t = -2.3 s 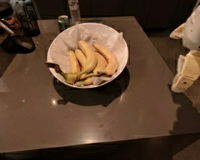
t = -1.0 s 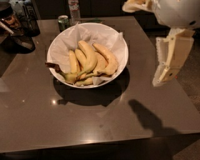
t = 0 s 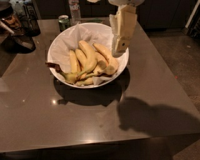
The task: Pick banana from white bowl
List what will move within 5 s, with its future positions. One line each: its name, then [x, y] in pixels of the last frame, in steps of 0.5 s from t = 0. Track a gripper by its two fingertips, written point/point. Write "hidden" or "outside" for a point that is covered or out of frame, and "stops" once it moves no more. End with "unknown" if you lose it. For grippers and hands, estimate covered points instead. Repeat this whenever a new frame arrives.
robot gripper: [115, 55]/[89, 0] [108, 57]/[85, 8] [105, 59]/[83, 12] [96, 57]/[84, 14] [87, 54]/[86, 15] [79, 54]/[87, 19] [74, 56]/[92, 28] [72, 56]/[93, 29] [70, 57]/[94, 33] [69, 58]/[95, 38] [69, 59]/[96, 41]

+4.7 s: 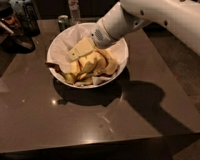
yellow banana with green stem: [89, 57] [89, 57] [89, 57] [89, 57] [89, 57] [89, 57] [89, 56] [93, 52] [98, 45] [102, 37] [104, 28]
robot gripper: [68, 58]/[95, 40] [70, 59]/[96, 41] [71, 59]/[97, 42] [69, 63]/[95, 46] [70, 66]/[95, 51] [75, 65]/[95, 54] [82, 62]/[93, 54] [90, 54]/[96, 49] [95, 47]/[102, 42] [100, 40]/[106, 35] [103, 32]/[109, 27]

